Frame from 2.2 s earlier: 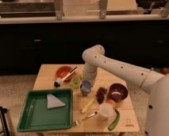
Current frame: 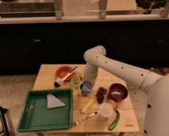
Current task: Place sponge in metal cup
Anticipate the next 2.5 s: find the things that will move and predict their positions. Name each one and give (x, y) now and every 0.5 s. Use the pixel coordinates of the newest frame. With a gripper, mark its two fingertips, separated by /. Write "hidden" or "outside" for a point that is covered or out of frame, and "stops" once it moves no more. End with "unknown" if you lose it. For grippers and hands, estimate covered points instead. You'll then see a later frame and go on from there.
robot's right gripper: (86, 85)/(85, 84) (85, 85)/(84, 85) (84, 85)/(83, 85) (88, 87)/(77, 84) (91, 87)/(74, 84) (92, 88)/(75, 84)

